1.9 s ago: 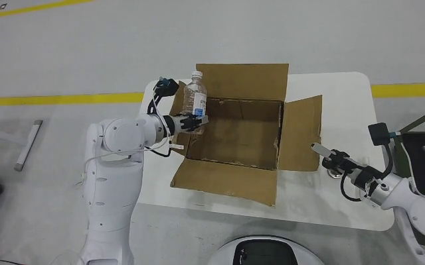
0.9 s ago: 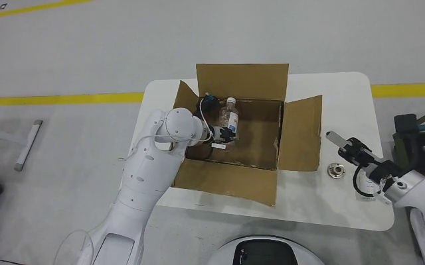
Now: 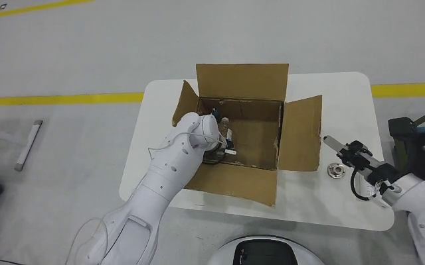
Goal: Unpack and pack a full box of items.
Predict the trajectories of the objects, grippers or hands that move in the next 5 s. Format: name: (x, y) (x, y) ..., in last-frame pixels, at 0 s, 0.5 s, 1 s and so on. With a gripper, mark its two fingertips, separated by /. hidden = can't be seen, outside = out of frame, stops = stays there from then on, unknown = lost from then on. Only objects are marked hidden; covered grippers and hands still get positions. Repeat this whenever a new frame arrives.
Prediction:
clear plastic water bottle: (223, 138) (237, 143) stops
white spray bottle: (367, 181) (367, 181) (367, 181) (366, 181) (365, 182) (360, 181) (354, 181) (353, 181) (355, 178) (336, 154) (311, 124)
left gripper: (233, 146)/(230, 144) (243, 134)/(234, 138) (230, 126)/(223, 130) (222, 121)/(217, 125) (222, 121)/(217, 125) (222, 121)/(217, 125) (222, 121)/(217, 125) (222, 121)/(217, 125) (222, 121)/(217, 125) (218, 120)/(213, 124) (213, 119)/(209, 123)
right gripper: (324, 138)/(337, 155) (346, 160)/(358, 169) (361, 167)/(368, 173) (366, 173)/(372, 177) (358, 177)/(369, 180) (352, 178)/(364, 180) (345, 180)/(360, 181) (345, 182)/(360, 183) (347, 181)/(362, 181) (328, 157)/(339, 159) (303, 129)/(309, 132)

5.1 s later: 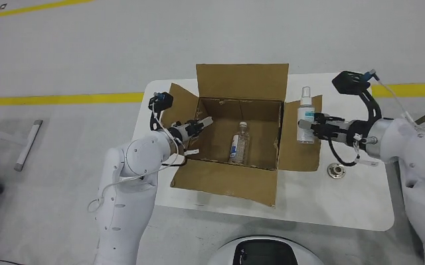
white spray bottle: (305, 118) (256, 128) (245, 130) (231, 131) (218, 130) (219, 133) (220, 137) (222, 142) stops
left gripper: (212, 119)/(208, 123) (183, 112)/(181, 117) (175, 116)/(173, 120) (182, 121)/(180, 124) (201, 129)/(198, 133) (196, 121)/(194, 125) (191, 119)/(188, 123) (186, 118)/(183, 122) stops
right gripper: (298, 123)/(303, 127) (250, 133)/(256, 135) (239, 134)/(245, 136) (226, 136)/(232, 137) (213, 133)/(219, 136) (217, 131)/(223, 134) (233, 114)/(238, 119) (249, 97)/(253, 103) (316, 125)/(323, 131) (324, 157)/(334, 162) (320, 164)/(333, 169)

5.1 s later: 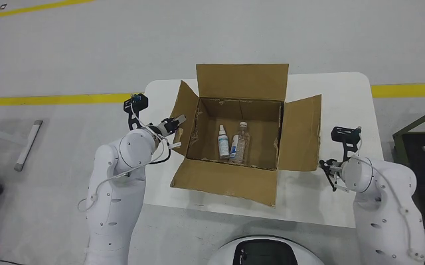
round metal flange: (336, 170) (336, 170) (336, 170) (336, 170) (335, 170) (334, 170) (337, 151) (305, 118) (258, 132) (257, 146) (257, 150)
right gripper: (319, 164)/(333, 169) (323, 165)/(336, 170) (326, 167)/(339, 171) (327, 168)/(340, 171) (327, 168)/(339, 171) (327, 168)/(339, 171) (330, 149)/(340, 152) (302, 117)/(307, 117) (254, 131)/(260, 132) (252, 144)/(260, 146) (249, 147)/(261, 150)

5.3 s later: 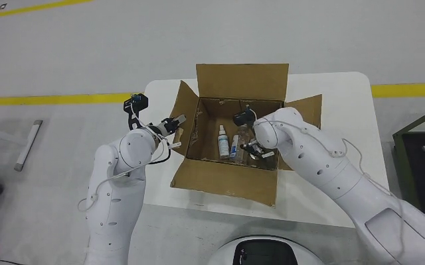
brown cardboard box: (238, 134) (238, 134) (238, 134) (237, 134) (236, 133) (235, 133) (235, 133) (235, 133) (235, 134) (234, 137) (233, 142)
left gripper: (185, 117)/(183, 121) (185, 117)/(183, 121) (185, 117)/(183, 121) (185, 117)/(182, 121) (183, 115)/(181, 120) (182, 115)/(180, 119) (188, 118)/(185, 123) (197, 122)/(194, 126) (205, 124)/(202, 128) (197, 119)/(194, 123) (184, 149)/(182, 152)
right gripper: (248, 148)/(261, 153) (290, 133)/(298, 139) (331, 118)/(335, 124) (339, 114)/(340, 120) (297, 127)/(297, 132) (262, 136)/(263, 140) (261, 127)/(262, 131) (277, 101)/(278, 106) (295, 72)/(296, 77) (274, 72)/(276, 77) (264, 95)/(266, 100)

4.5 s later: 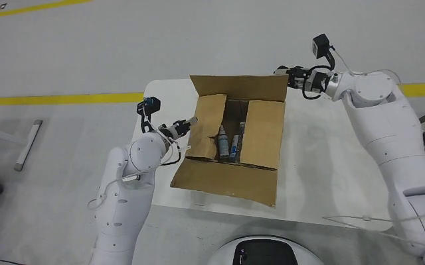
brown cardboard box: (234, 137) (233, 142) (232, 147) (234, 140) (235, 135) stops
left gripper: (197, 119)/(194, 123) (184, 149)/(182, 152) (171, 180)/(169, 182) (184, 167)/(181, 169) (195, 155)/(191, 157) (199, 142)/(196, 144) (203, 129)/(200, 131) (185, 129)/(183, 132) (168, 129)/(167, 133) (151, 123)/(182, 134) (152, 121)/(183, 132)
right gripper: (274, 72)/(276, 77) (264, 95)/(266, 100) (254, 119)/(256, 123) (251, 120)/(253, 123) (248, 121)/(250, 124) (245, 124)/(248, 126) (243, 127)/(246, 129) (241, 126)/(244, 128) (238, 126)/(242, 127) (240, 125)/(242, 126) (240, 119)/(242, 123)

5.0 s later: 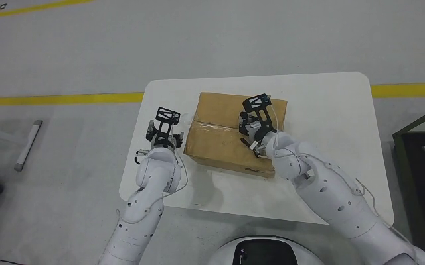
clear tape strip: (185, 121) (185, 119) (188, 117) (198, 117) (205, 118) (214, 120) (226, 123) (233, 123) stops
left gripper: (152, 121)/(183, 132) (154, 112)/(184, 124) (159, 106)/(190, 119) (172, 99)/(204, 115) (189, 98)/(218, 117) (216, 97)/(241, 119) (244, 99)/(267, 124) (266, 99)/(286, 126) (193, 95)/(226, 112) (139, 125)/(179, 132) (139, 125)/(179, 132)
right gripper: (240, 119)/(242, 123) (239, 118)/(241, 122) (238, 117)/(240, 121) (242, 112)/(244, 116) (262, 97)/(264, 101) (294, 95)/(296, 99) (315, 100)/(316, 105) (321, 103)/(320, 108) (292, 104)/(292, 109) (235, 117)/(236, 121) (225, 108)/(227, 112)

